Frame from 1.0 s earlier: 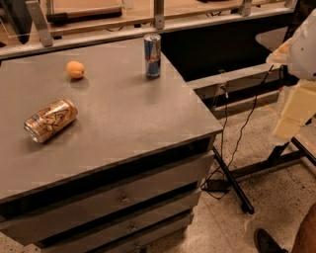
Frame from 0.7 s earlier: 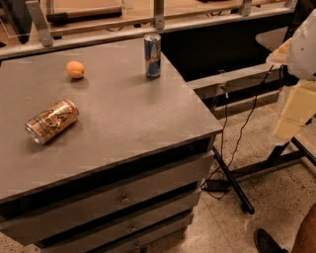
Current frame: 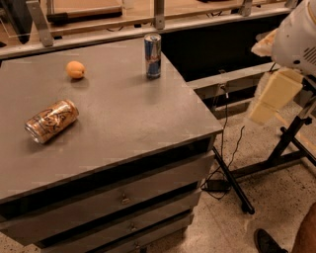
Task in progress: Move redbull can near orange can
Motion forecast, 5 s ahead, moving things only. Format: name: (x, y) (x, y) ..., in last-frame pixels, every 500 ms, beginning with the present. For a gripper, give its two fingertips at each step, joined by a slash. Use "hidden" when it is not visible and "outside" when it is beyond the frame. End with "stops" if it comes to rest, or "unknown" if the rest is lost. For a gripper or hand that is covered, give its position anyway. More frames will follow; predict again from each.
robot gripper: (250, 125)/(253, 50) (214, 110)/(230, 53) (197, 102)/(217, 57) (194, 103)/(216, 60) (189, 100)/(214, 59) (184, 96)/(210, 57) (175, 92)/(201, 54) (165, 87)/(188, 52) (157, 81)/(180, 47) (152, 74)/(175, 42) (144, 71)/(165, 40)

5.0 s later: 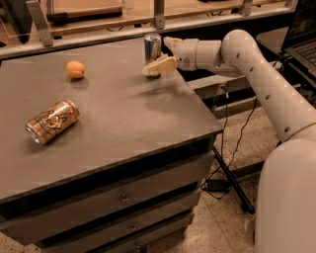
blue and silver Red Bull can: (153, 56) (153, 56) (151, 57) (147, 57) (138, 57) (129, 57) (117, 63) (103, 73) (89, 82) (89, 87) (91, 91)
robot gripper: (144, 71)/(165, 40) (140, 66)/(154, 45) (141, 62)/(148, 48) (137, 60)/(143, 47) (129, 60)/(134, 46) (121, 61)/(125, 46) (109, 67)/(113, 52) (95, 77)/(99, 61) (80, 86)/(84, 70) (81, 91)/(84, 75) (83, 95)/(86, 79)

